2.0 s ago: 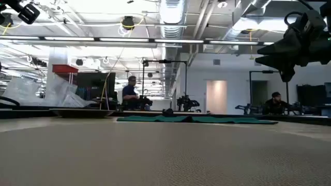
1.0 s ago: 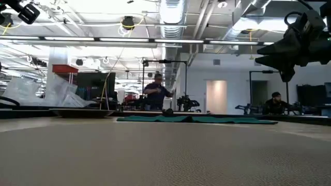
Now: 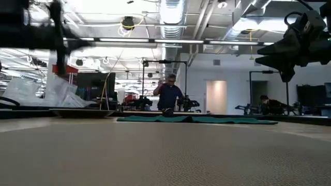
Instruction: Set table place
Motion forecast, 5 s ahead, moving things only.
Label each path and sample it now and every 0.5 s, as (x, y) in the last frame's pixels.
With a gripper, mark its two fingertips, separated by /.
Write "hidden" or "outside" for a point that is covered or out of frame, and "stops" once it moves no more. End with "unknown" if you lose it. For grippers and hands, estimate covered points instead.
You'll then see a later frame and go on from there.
left gripper: (94, 45)/(92, 44) (101, 61)/(99, 60) (105, 82)/(102, 79) (87, 81)/(85, 78) (103, 50)/(101, 49) (123, 40)/(122, 39) (144, 39)/(144, 37) (147, 66)/(148, 64) (143, 93)/(150, 87) (132, 100)/(142, 97) (132, 109)/(141, 109)
right gripper: (255, 60)/(257, 52) (255, 60)/(257, 52) (255, 60)/(257, 52) (255, 60)/(257, 52) (255, 60)/(257, 52) (254, 62)/(254, 55) (254, 38)/(255, 29) (276, 36)/(275, 34) (287, 44)/(280, 42) (283, 41)/(274, 39) (281, 40)/(274, 39)

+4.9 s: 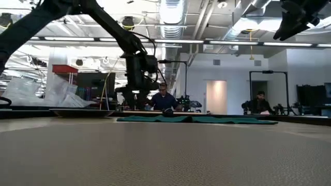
teal cloth napkin: (194, 119) (194, 119) (194, 119) (194, 119) (193, 119) (184, 118) (167, 114) (139, 112) (115, 110) (118, 105) (151, 104)
left gripper: (132, 110)/(141, 108) (129, 109)/(141, 109) (130, 114)/(142, 114) (132, 115)/(139, 114) (134, 115)/(137, 115) (137, 110)/(140, 109) (131, 99)/(134, 99) (112, 94)/(115, 93) (97, 90)/(100, 89) (123, 83)/(125, 82) (145, 75)/(147, 75)

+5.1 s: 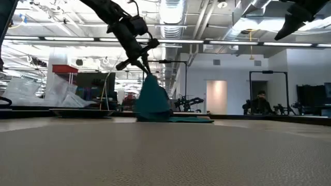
teal cloth napkin: (159, 104) (161, 105) (163, 105) (165, 109) (165, 116) stops
left gripper: (148, 74)/(151, 73) (156, 75)/(158, 74) (166, 74)/(167, 73) (173, 72)/(177, 70) (168, 74)/(175, 69) (149, 85)/(157, 79) (131, 96)/(140, 89) (127, 103)/(137, 97) (127, 109)/(137, 104) (127, 116)/(137, 111) (128, 117)/(137, 112)
right gripper: (277, 40)/(275, 39) (277, 40)/(275, 39) (277, 41)/(275, 40) (277, 41)/(275, 39) (270, 43)/(267, 42) (252, 51)/(248, 48) (235, 59)/(228, 55) stops

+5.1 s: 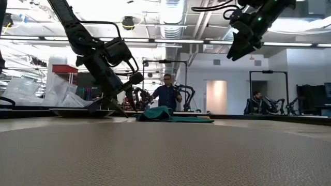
teal cloth napkin: (165, 116) (165, 116) (167, 116) (168, 116) (169, 116) (169, 116) (169, 115) (167, 111) (168, 109) (174, 109) (176, 111)
left gripper: (128, 118)/(137, 112) (132, 116)/(140, 110) (137, 119)/(144, 112) (140, 117)/(143, 113) (141, 117)/(142, 114) (141, 116)/(143, 114) (146, 110)/(148, 108) (158, 94)/(160, 92) (174, 90)/(176, 89) (181, 87)/(183, 86) (175, 91)/(177, 90)
right gripper: (233, 61)/(227, 57) (233, 61)/(227, 57) (233, 61)/(227, 57) (235, 62)/(228, 59) (235, 62)/(228, 59) (235, 62)/(228, 59) (235, 62)/(228, 59) (235, 62)/(228, 59) (237, 63)/(231, 61) (237, 64)/(231, 61) (240, 65)/(234, 63)

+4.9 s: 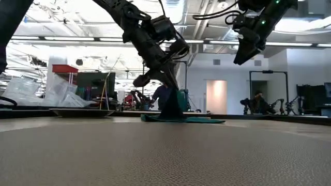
teal cloth napkin: (176, 111) (175, 113) (175, 113) (176, 111) (177, 110) (179, 115) (180, 118) stops
left gripper: (176, 90)/(178, 89) (167, 94)/(170, 93) (169, 94)/(171, 92) (178, 90)/(180, 88) (187, 88)/(189, 86) (198, 94)/(202, 91) (200, 95)/(205, 91) (167, 91)/(171, 88) (149, 106)/(153, 103) (143, 110)/(146, 107) (138, 108)/(148, 106)
right gripper: (240, 65)/(234, 63) (240, 65)/(234, 63) (240, 65)/(234, 63) (240, 65)/(235, 63) (241, 65)/(235, 64) (241, 66)/(236, 64) (241, 66)/(236, 64) (236, 64)/(230, 59) (233, 62)/(227, 57) stops

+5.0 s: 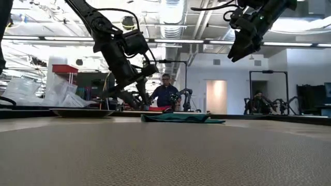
teal cloth napkin: (180, 118) (180, 118) (180, 118) (169, 111) (157, 103) (148, 93) (150, 85) (173, 78) (149, 110) (154, 105) (158, 109)
left gripper: (138, 108)/(148, 106) (139, 118)/(153, 111) (143, 121)/(152, 113) (145, 100)/(150, 96) (147, 80)/(149, 78) (142, 61)/(144, 61) (147, 51)/(149, 50) (157, 47)/(159, 45) (133, 92)/(136, 89) (146, 83)/(148, 81) (156, 92)/(158, 90)
right gripper: (233, 62)/(228, 57) (234, 63)/(229, 58) (237, 65)/(232, 60) (237, 65)/(232, 60) (237, 65)/(232, 60) (237, 65)/(232, 60) (238, 65)/(233, 61) (239, 66)/(234, 61) (239, 66)/(233, 61) stops

